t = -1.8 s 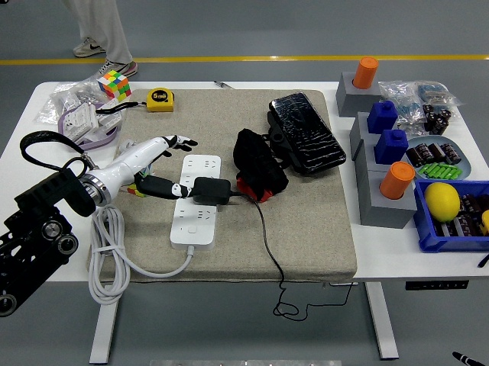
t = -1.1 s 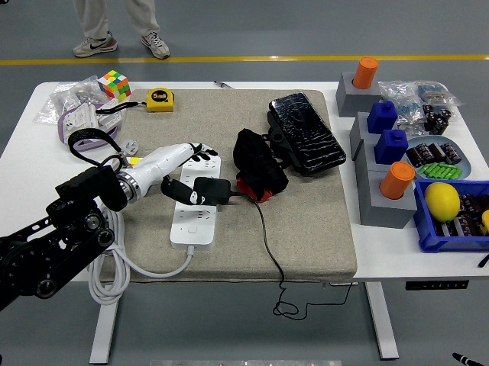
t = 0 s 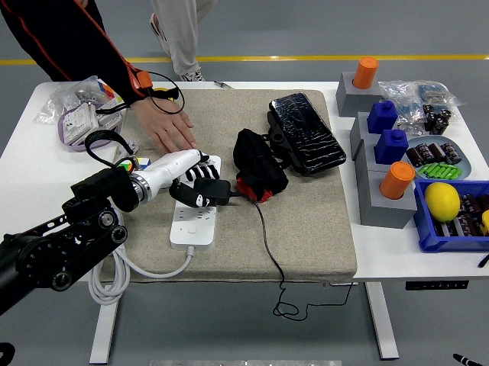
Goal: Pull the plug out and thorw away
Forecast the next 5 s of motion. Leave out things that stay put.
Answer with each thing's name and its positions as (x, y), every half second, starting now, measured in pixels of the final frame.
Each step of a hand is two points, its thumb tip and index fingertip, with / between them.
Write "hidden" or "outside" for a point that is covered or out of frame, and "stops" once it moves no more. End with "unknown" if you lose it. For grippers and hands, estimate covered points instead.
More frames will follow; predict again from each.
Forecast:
black power adapter plug: (212, 191) (212, 193) (241, 190) (263, 199) (273, 215) (272, 220) (269, 229) (268, 235) stops
left robot hand: (217, 203)/(218, 178) (218, 204)/(219, 179) (244, 200)/(244, 173) (266, 210)/(265, 181) (276, 226)/(276, 199) (276, 231)/(276, 205) (268, 239)/(278, 203) (264, 227)/(270, 175) (228, 205)/(233, 163) (196, 218)/(204, 197) (176, 243)/(190, 222)
human hand: (193, 126)/(196, 146) (195, 128)/(202, 153) (196, 129)/(203, 152) (197, 131)/(203, 154) stops

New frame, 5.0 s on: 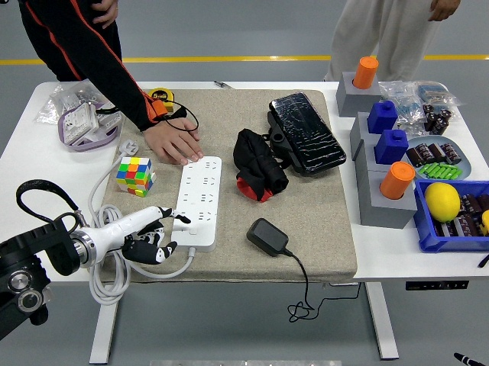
left robot hand: (176, 243)/(190, 222) (176, 253)/(190, 226) (179, 255)/(192, 229) (181, 256)/(195, 231) (185, 254)/(198, 230) (182, 255)/(197, 231) (185, 244)/(199, 222) (180, 195)/(190, 167) (170, 172)/(162, 139) (161, 152)/(142, 115) (156, 151)/(141, 120)
human hand: (198, 134)/(203, 156) (198, 134)/(203, 156) (198, 134)/(203, 156) (198, 134)/(203, 156) (198, 134)/(203, 156) (197, 134)/(203, 157) (198, 134)/(203, 156) (137, 83)/(139, 100) outside outside outside

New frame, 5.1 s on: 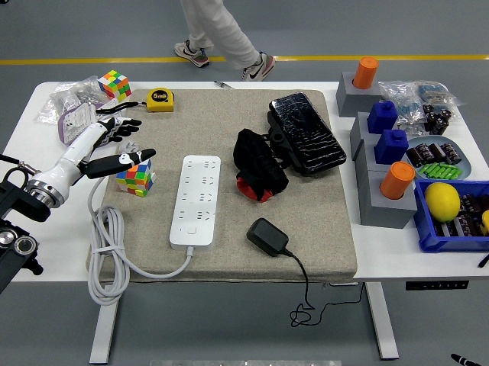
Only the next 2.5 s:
left robot hand: (155, 152)/(141, 123) (151, 152)/(137, 121) (145, 150)/(131, 121) (139, 147)/(126, 118) (140, 143)/(127, 115) (138, 139)/(123, 111)

